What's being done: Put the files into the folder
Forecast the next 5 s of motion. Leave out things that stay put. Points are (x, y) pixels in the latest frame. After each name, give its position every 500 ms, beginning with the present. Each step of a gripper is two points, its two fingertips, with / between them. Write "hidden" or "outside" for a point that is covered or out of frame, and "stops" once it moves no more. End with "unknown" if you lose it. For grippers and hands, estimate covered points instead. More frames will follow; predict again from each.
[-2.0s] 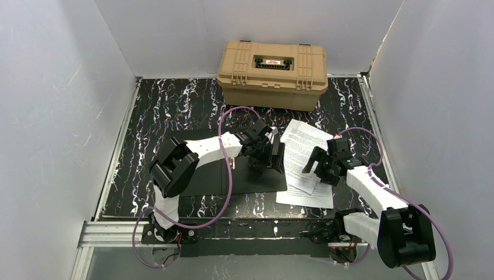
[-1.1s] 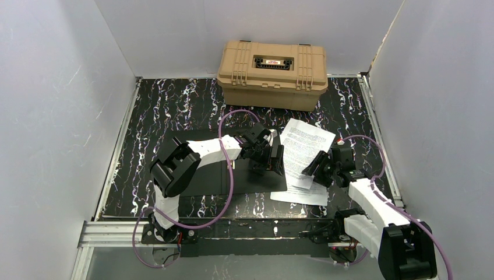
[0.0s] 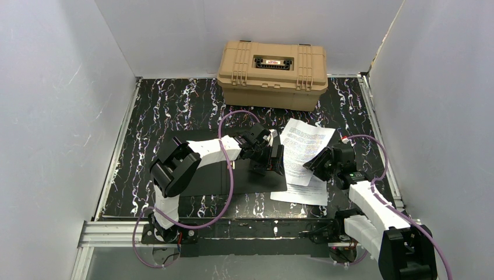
printed paper sheet: (303, 151) (303, 150) (303, 146) (307, 137) (309, 128) (295, 130) (287, 146) (279, 163) (273, 173) (269, 169) (266, 165)
robot's left gripper: (267, 175)/(285, 175) (267, 175)/(284, 175) (265, 176)/(283, 176) (255, 165)/(275, 166) (226, 152)/(249, 155) (198, 147)/(223, 150) (190, 149)/(215, 153) stops
robot's right gripper: (304, 164)/(310, 169) (306, 161)/(309, 165) (308, 160)/(308, 160) (314, 141)/(314, 141) (309, 127)/(309, 127) (288, 129)/(288, 129) (278, 151)/(278, 151) (285, 174)/(285, 174) (285, 176)/(291, 177) (281, 168)/(289, 171) (282, 167)/(282, 167)

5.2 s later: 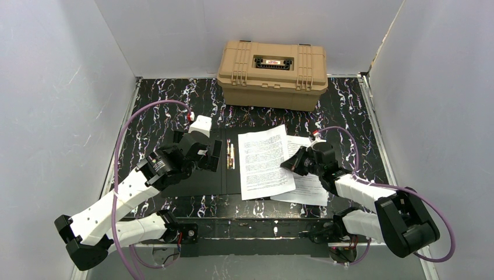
printed paper sheet: (266, 163) (262, 160) (259, 157) (258, 156) (257, 160) (257, 161) (256, 161) (255, 161) (254, 156) stops
robot's right gripper: (282, 164)/(282, 164) (277, 158)/(277, 158) (272, 156)/(272, 156) (270, 157)/(270, 157) (268, 160)/(268, 160) (269, 162)/(269, 162) (269, 165)/(269, 165) (270, 162)/(270, 162) (268, 157)/(268, 157) stops

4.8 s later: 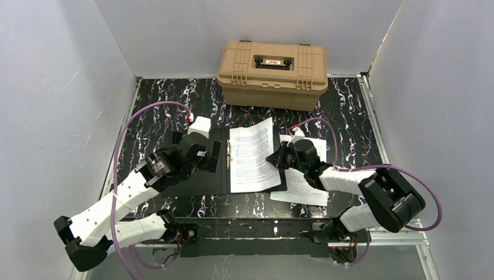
printed paper sheet: (301, 170) (301, 170) (301, 170) (301, 170) (301, 170) (301, 170) (296, 168) (288, 167) (283, 166) stops
robot's left gripper: (190, 152)/(214, 157) (190, 152)/(214, 157) (189, 152)/(214, 157) (189, 152)/(214, 157) (201, 154)/(225, 160) (210, 155)/(233, 160) stops
robot's right gripper: (267, 158)/(267, 158) (265, 158)/(268, 158) (264, 158)/(277, 159) (273, 155)/(290, 156) (303, 155)/(324, 160) (314, 165)/(333, 176) (308, 158)/(324, 168) (307, 162)/(314, 167) (306, 167)/(307, 168) (308, 167)/(308, 167) (308, 163)/(315, 170)

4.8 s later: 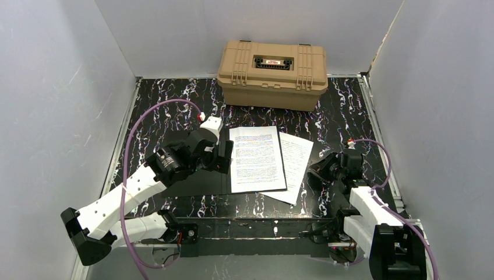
printed paper sheet: (282, 166) (282, 166) (282, 166) (282, 166) (282, 166) (282, 166) (282, 166) (284, 163) (296, 149) (309, 131) (313, 110)
robot's right gripper: (311, 166)/(312, 167) (303, 166)/(312, 174) (297, 178)/(306, 187) (290, 191)/(297, 201) (290, 193)/(294, 201) (292, 189)/(294, 193) (291, 185)/(293, 188) (293, 186)/(293, 186) (302, 179)/(302, 179) (312, 154)/(312, 154) (308, 129)/(308, 129)

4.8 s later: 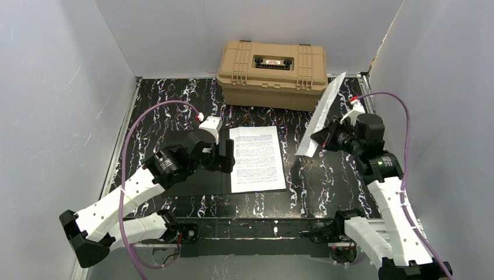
printed paper sheet: (321, 116) (297, 97) (276, 99) (257, 103) (252, 115) (253, 121) (253, 126) (253, 127) (255, 128) (258, 130) (264, 138)
robot's left gripper: (212, 157)/(235, 161) (221, 154)/(239, 150) (231, 139)/(240, 132) (236, 130)/(238, 124) (240, 127)/(237, 126) (239, 129)/(239, 129) (239, 131)/(239, 131) (240, 134)/(240, 134) (240, 134)/(240, 134) (239, 135)/(239, 136) (220, 142)/(233, 136)
robot's right gripper: (312, 135)/(312, 135) (297, 120)/(297, 120) (282, 119)/(282, 119) (276, 134)/(276, 134) (277, 146)/(277, 146) (279, 150)/(279, 150) (277, 147)/(278, 141) (272, 130)/(273, 127) (272, 123)/(272, 123) (274, 126)/(274, 126) (275, 134)/(275, 134)

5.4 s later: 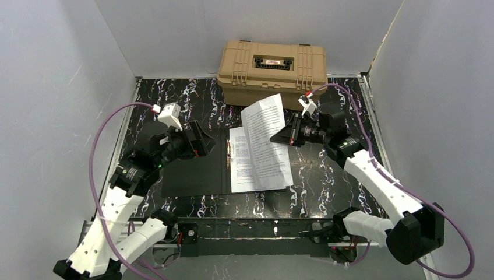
printed paper sheet: (266, 143) (261, 145) (257, 147) (254, 157) (256, 157) (255, 156) (255, 155) (256, 157) stops
robot's left gripper: (197, 144)/(216, 140) (183, 146)/(205, 146) (184, 150)/(206, 151) stops
robot's right gripper: (271, 138)/(271, 138) (265, 138)/(265, 138) (262, 139)/(262, 139) (262, 150)/(262, 150) (261, 152)/(261, 152) (264, 148)/(264, 148) (265, 147)/(265, 147) (266, 151)/(266, 151) (264, 150)/(269, 153) (269, 149)/(280, 153) (266, 142)/(278, 144)

